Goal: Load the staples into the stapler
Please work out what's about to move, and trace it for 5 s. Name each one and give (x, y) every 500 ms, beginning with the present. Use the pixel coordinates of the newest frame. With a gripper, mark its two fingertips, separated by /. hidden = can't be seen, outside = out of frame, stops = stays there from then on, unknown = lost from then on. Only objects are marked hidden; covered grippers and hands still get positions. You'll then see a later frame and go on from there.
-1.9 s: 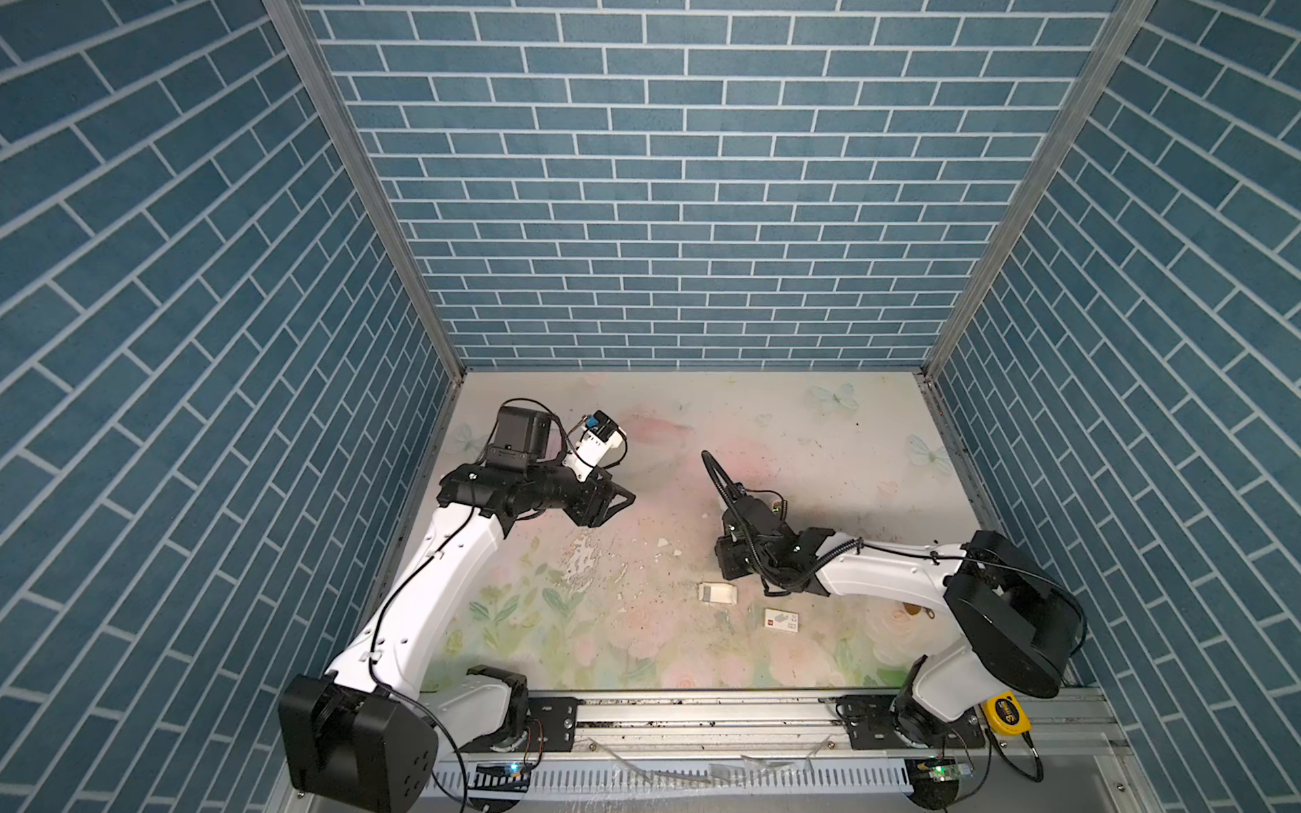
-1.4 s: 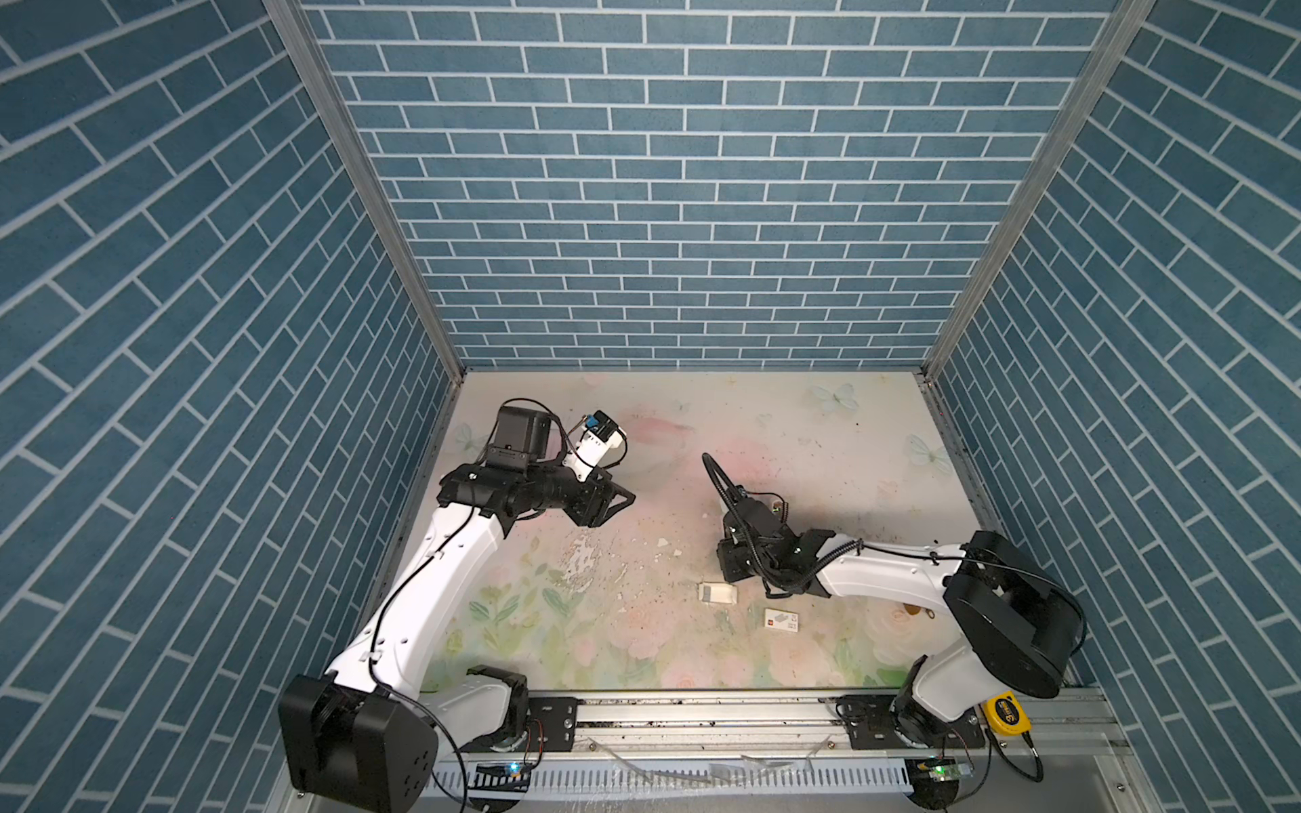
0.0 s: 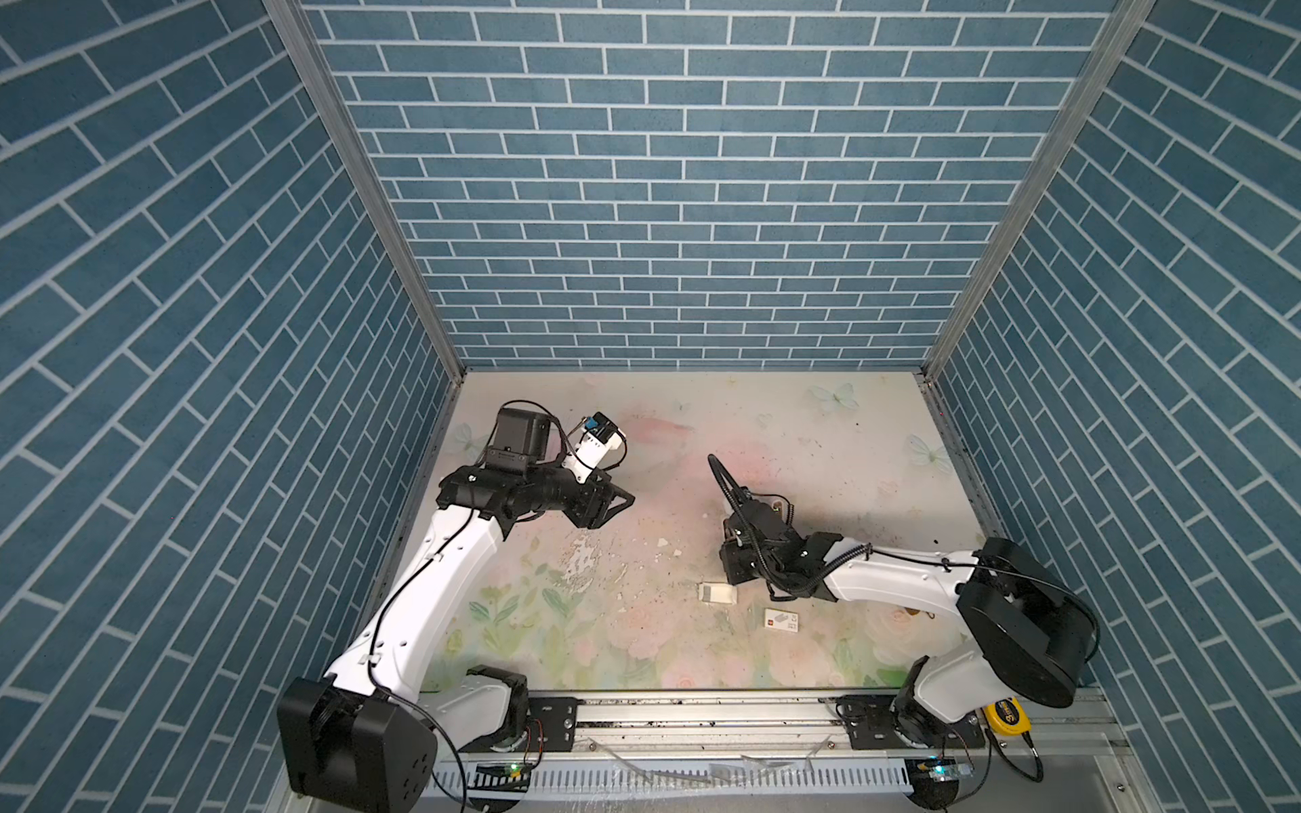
robot's right gripper: (721, 553)/(733, 550) (752, 529)/(772, 527) (782, 538)/(806, 538) (772, 545)/(797, 543) (764, 537)/(783, 534) (761, 537)/(774, 535) (756, 538)/(769, 536) (755, 539)/(772, 536) (766, 534)/(783, 531) (727, 574)/(740, 573) (709, 585)/(722, 585)

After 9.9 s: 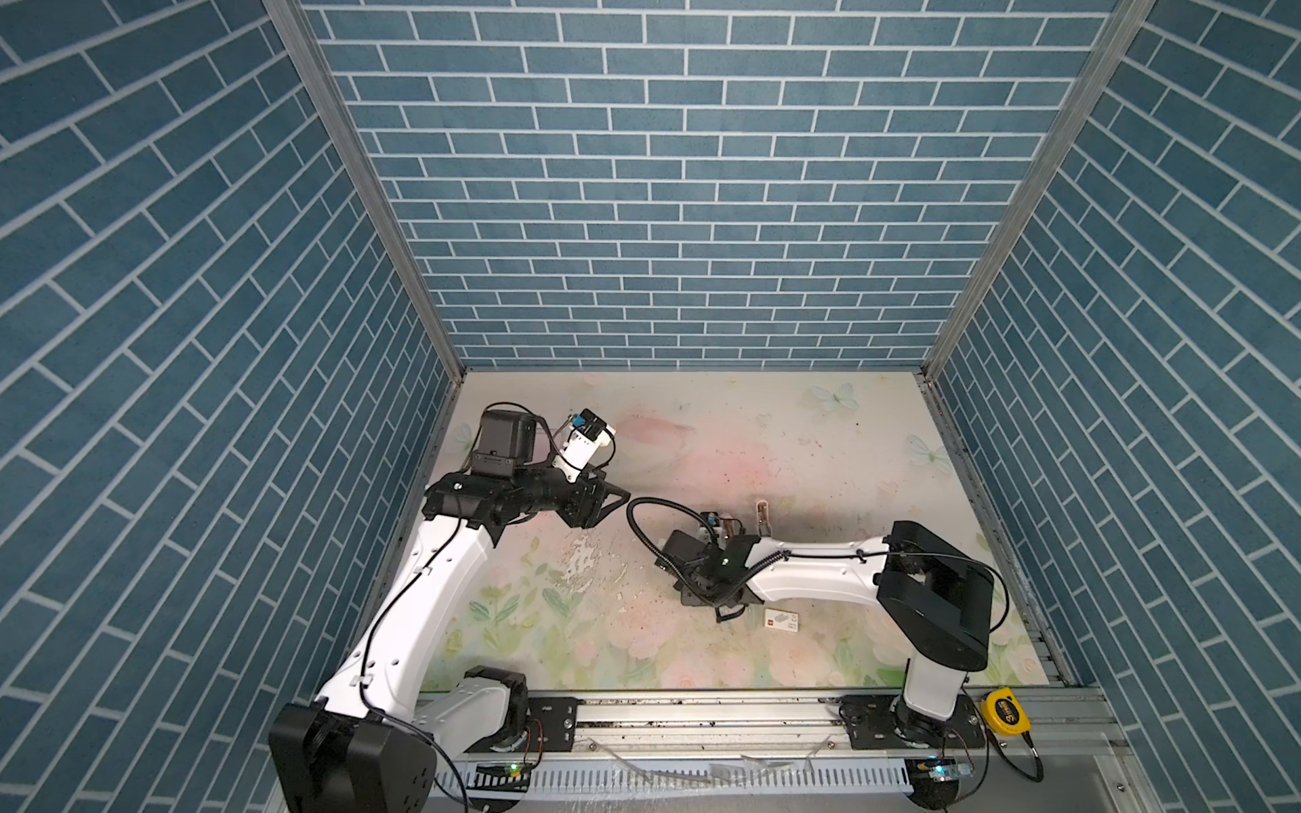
robot's right gripper: (698, 584)/(709, 584) (697, 584)/(710, 584) (700, 582)/(708, 581) (701, 581)/(707, 581) (701, 581)/(706, 581) (715, 580)/(719, 580) (713, 570)/(718, 570) (727, 558)/(731, 558) (760, 539)/(765, 539) (770, 533)/(774, 532) (761, 525)/(765, 525)

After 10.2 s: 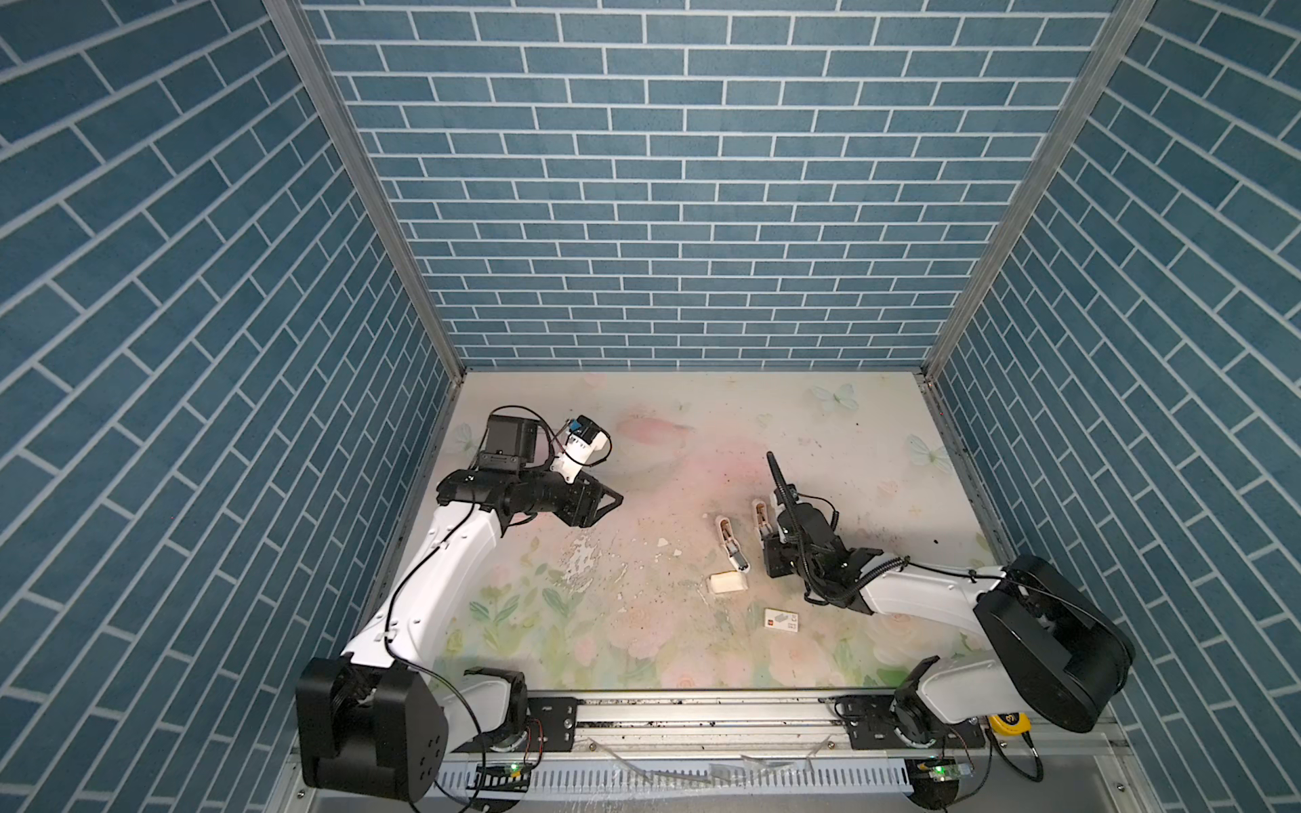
blue opened stapler: (730, 543) (730, 543) (730, 543) (730, 543) (729, 543) (727, 542) (725, 541) (707, 539) (682, 539) stops
robot's left gripper: (597, 484)/(620, 499) (597, 484)/(620, 500) (595, 474)/(618, 495) (593, 486)/(614, 508) (592, 496)/(613, 519) (591, 499)/(612, 523) (591, 502)/(612, 525) (588, 504)/(609, 527) (569, 507)/(592, 527) stops
robot's right gripper: (766, 540)/(775, 539) (768, 517)/(781, 514) (773, 548)/(784, 547) (740, 559)/(755, 556) (733, 561)/(749, 555) (727, 556)/(744, 549) (723, 558)/(737, 551) (707, 558)/(717, 551) (677, 556)/(688, 546) (679, 556)/(693, 543) (699, 556)/(715, 545)

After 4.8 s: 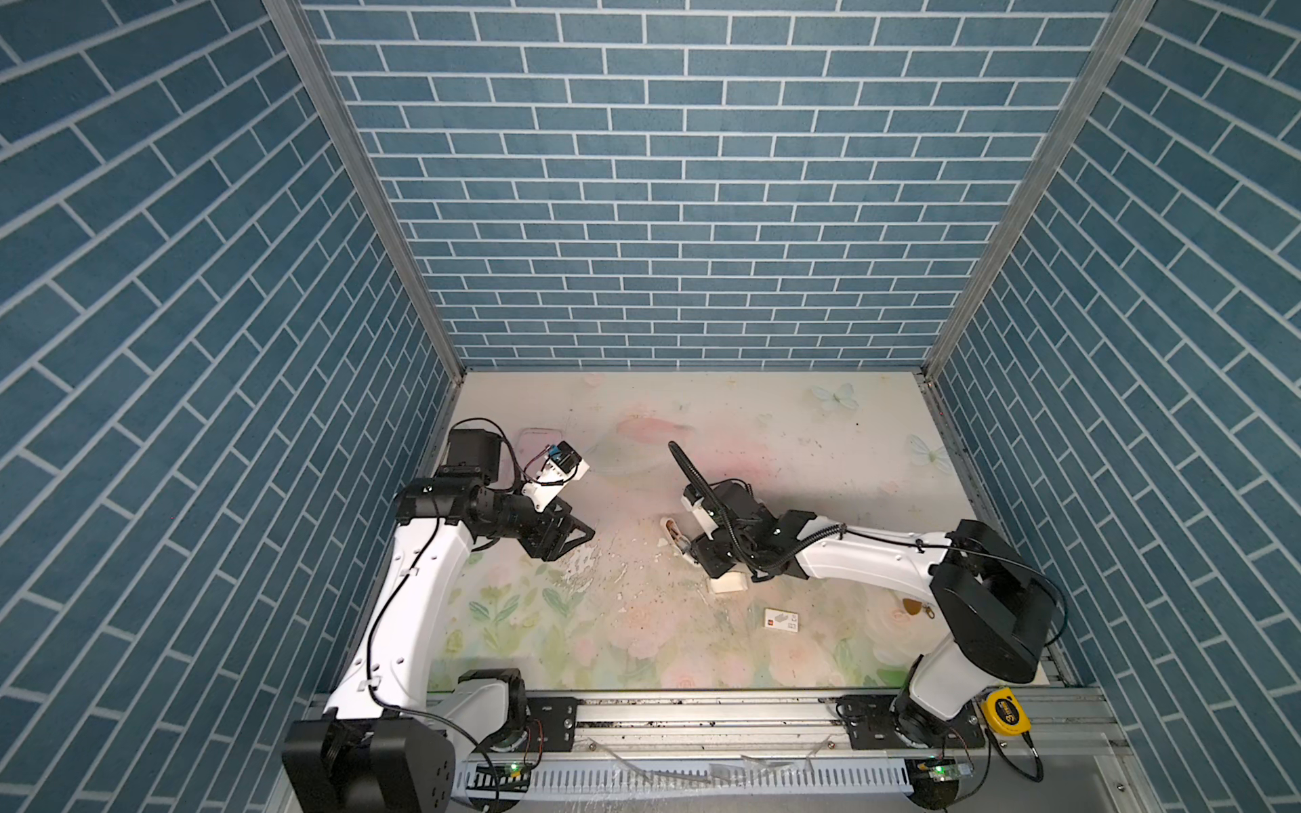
robot's left gripper: (570, 511)/(592, 535) (572, 513)/(593, 539) (574, 517)/(594, 542) (574, 517)/(594, 542) (574, 517)/(594, 543) (575, 517)/(595, 543) (577, 518)/(593, 544) (587, 512)/(600, 534) (597, 508)/(608, 528) (604, 512)/(612, 529) (605, 517)/(613, 533)

